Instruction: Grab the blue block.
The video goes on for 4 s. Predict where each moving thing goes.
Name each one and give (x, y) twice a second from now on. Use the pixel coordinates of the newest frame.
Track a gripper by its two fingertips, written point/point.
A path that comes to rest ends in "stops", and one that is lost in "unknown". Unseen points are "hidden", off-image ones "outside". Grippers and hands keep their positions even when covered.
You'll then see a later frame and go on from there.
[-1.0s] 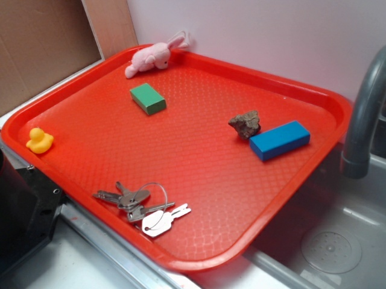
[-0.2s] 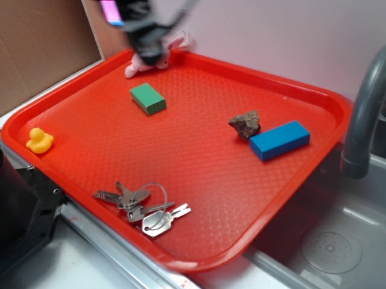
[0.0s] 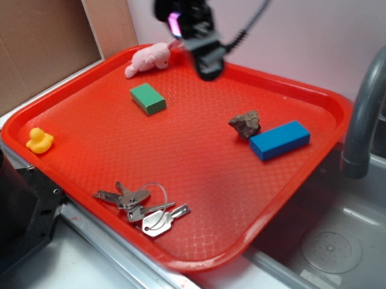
blue block: (280, 140) (280, 140) (280, 140) (280, 140) (279, 140) (279, 140) (277, 138) (226, 59) hidden
brown rock: (245, 124) (245, 124) (245, 124) (244, 124) (238, 125) (232, 126) (227, 128) (222, 128) (221, 128)
black robot gripper: (211, 78)/(183, 42) (268, 106)/(238, 68) (285, 123)/(255, 83) (289, 130)/(260, 90) (281, 149)/(255, 107) (274, 167)/(251, 124) (270, 163)/(253, 133) (224, 77)/(206, 54) outside

